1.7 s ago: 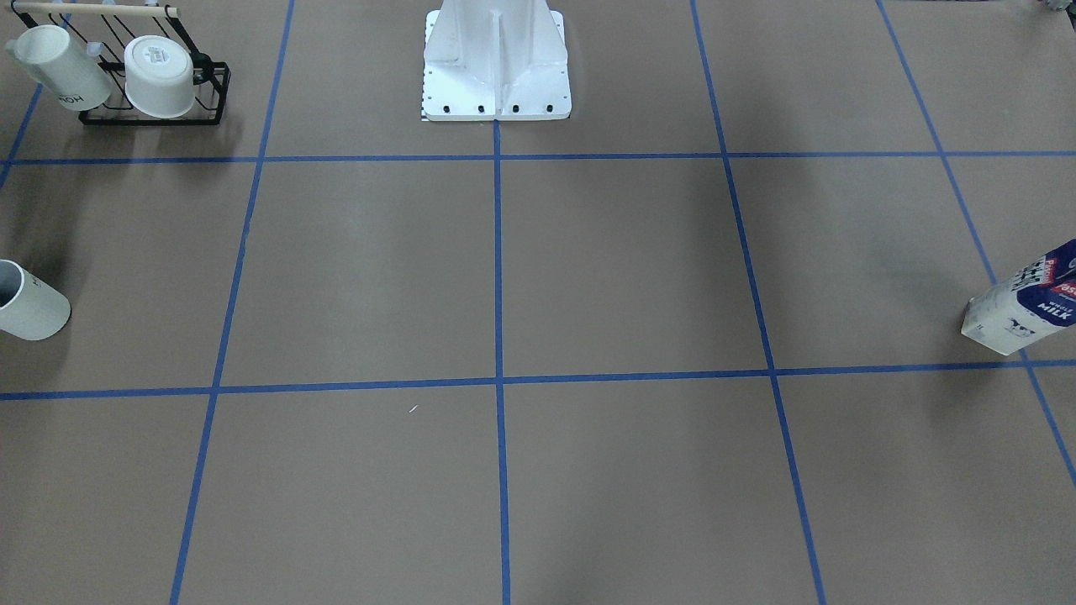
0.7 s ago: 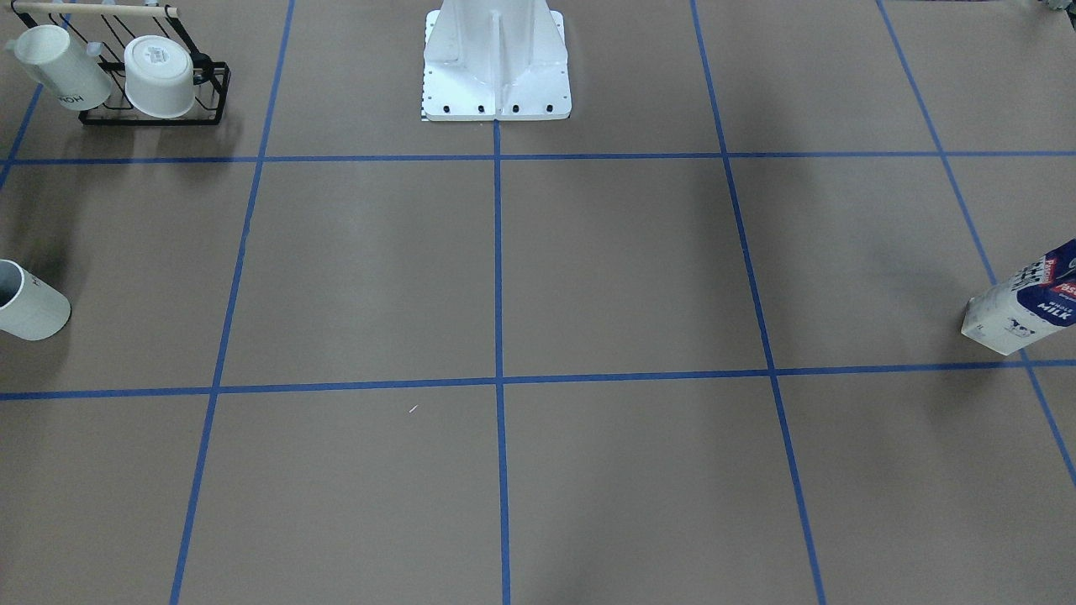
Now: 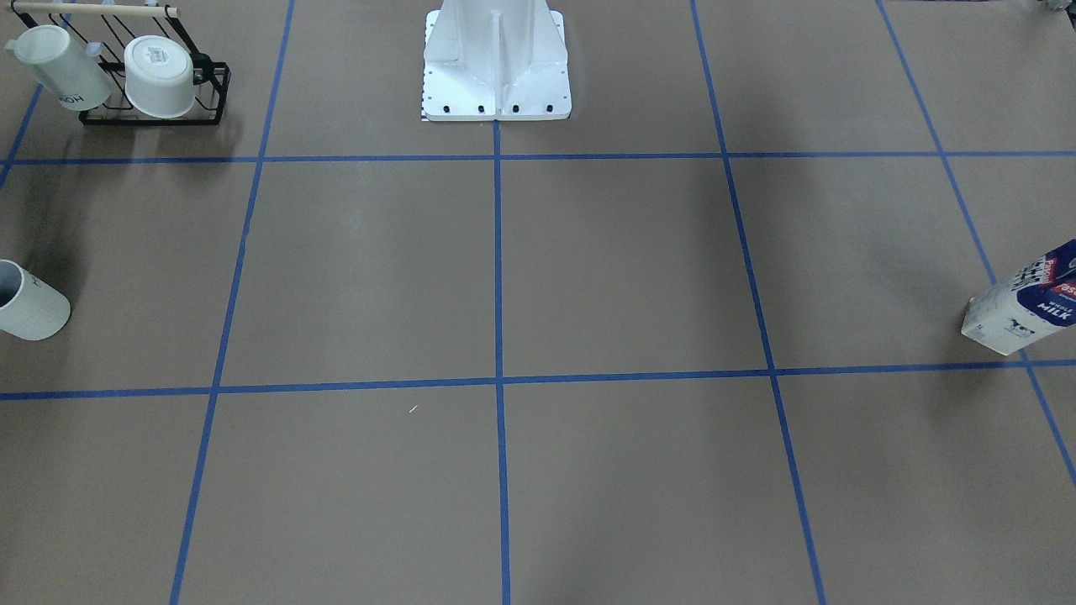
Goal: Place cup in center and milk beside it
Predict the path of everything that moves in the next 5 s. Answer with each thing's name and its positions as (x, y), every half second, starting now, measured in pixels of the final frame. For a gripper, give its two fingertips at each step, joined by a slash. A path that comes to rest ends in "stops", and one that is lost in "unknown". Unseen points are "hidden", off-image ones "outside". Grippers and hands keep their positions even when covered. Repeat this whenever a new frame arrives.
white mug: (20, 299) (20, 299) (20, 299) (20, 299) (20, 299) (21, 300) (22, 302) (202, 324) (404, 346) (446, 343) (467, 351)
robot's right gripper: outside outside outside outside outside outside outside (135, 375)/(132, 375) (375, 345)/(372, 345) (438, 339)/(435, 339) (453, 356)/(448, 357)

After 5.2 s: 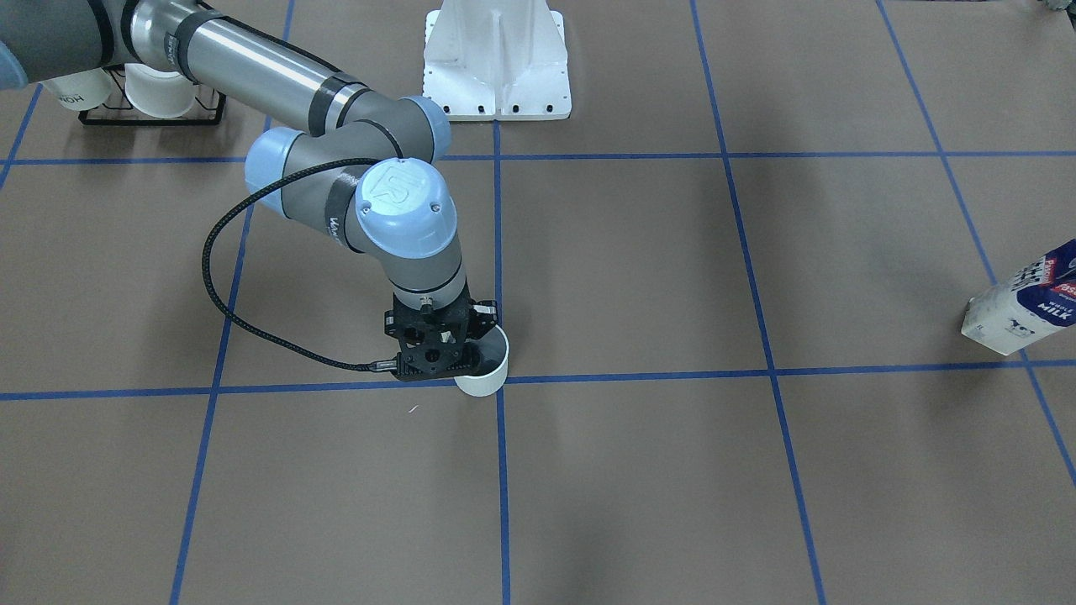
blue and white milk carton: (1029, 302) (1029, 302) (1029, 302) (1029, 302) (1029, 302) (1029, 302) (1029, 302) (1027, 303) (1023, 305) (1020, 307) (987, 322)
robot's left gripper: outside outside outside outside outside outside outside outside/(1065, 260) outside/(1064, 267) outside/(1063, 276) outside/(1054, 302)
robot's right gripper: (458, 350)/(441, 352) (454, 331)/(389, 336) (313, 325)/(235, 326) (176, 334)/(93, 338) (165, 334)/(82, 339) (174, 333)/(91, 338) (176, 333)/(93, 338) (178, 332)/(95, 338) (188, 330)/(106, 336) stops

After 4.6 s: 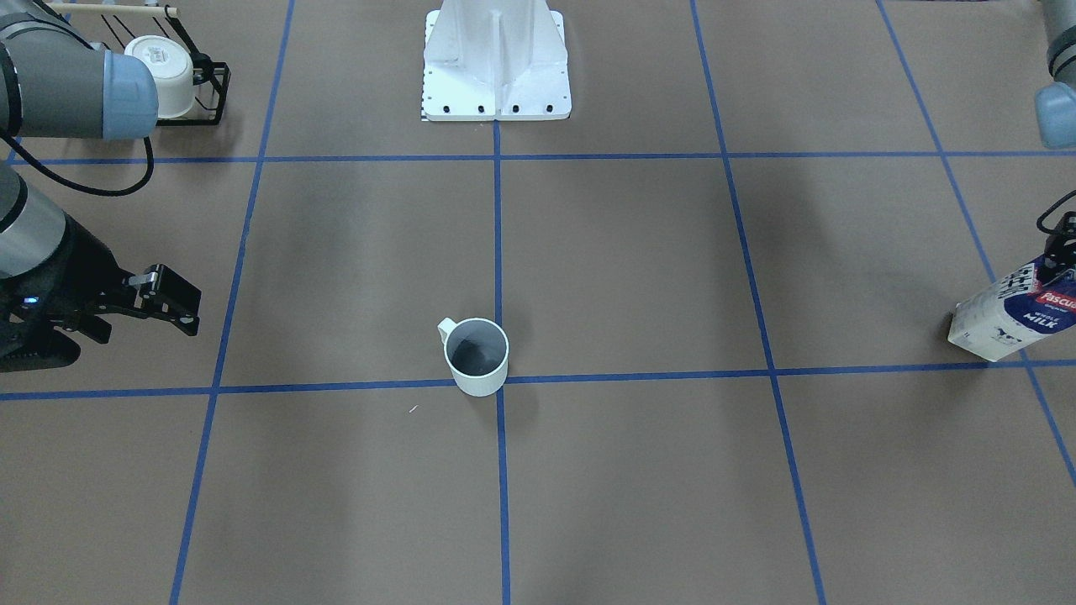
blue and white milk carton: (1019, 308) (974, 328) (930, 349) (847, 359) (722, 357) (596, 355) (546, 353) stops
robot's left gripper: outside/(1058, 280) outside/(1052, 313) (975, 347)/(935, 339) (769, 332)/(731, 329) (624, 328)/(588, 328) (578, 336)/(543, 337) (570, 332)/(535, 332) (586, 321)/(516, 318) (664, 305)/(588, 302) (921, 295)/(843, 285) outside/(1063, 247)
robot's right gripper: (192, 328)/(111, 334) (194, 328)/(113, 334) (195, 328)/(114, 335) (191, 329)/(110, 335) (185, 327)/(106, 333) (184, 326)/(105, 332) (184, 327)/(105, 332) (185, 325)/(106, 331) (169, 332)/(88, 342) (87, 349)/(1, 355) outside

